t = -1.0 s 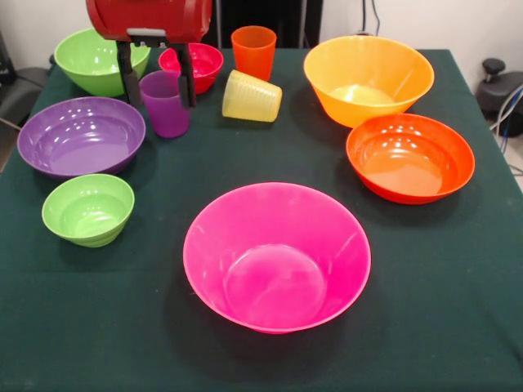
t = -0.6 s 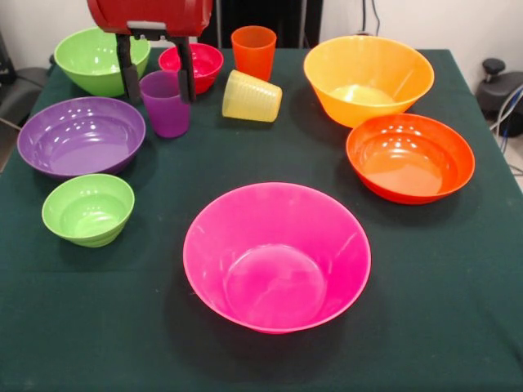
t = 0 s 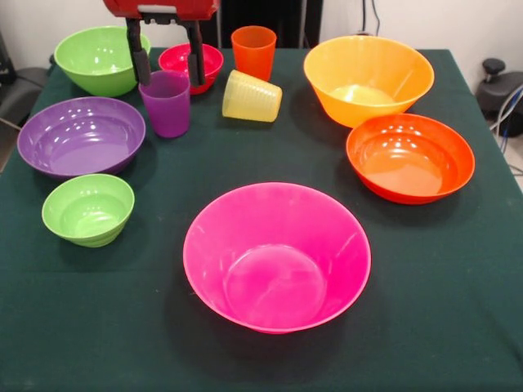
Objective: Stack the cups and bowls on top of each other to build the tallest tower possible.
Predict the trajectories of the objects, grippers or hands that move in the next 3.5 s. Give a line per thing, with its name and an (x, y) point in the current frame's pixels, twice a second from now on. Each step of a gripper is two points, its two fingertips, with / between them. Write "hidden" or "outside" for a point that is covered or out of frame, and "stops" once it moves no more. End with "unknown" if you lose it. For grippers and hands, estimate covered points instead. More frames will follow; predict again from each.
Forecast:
red robot gripper with black fingers: (145, 83)/(198, 84) (145, 83)/(197, 84) (145, 85)/(196, 87) (164, 82)/(216, 85) (195, 81)/(245, 83) (195, 87)/(245, 90) (185, 87)/(235, 89) (176, 85)/(226, 88)

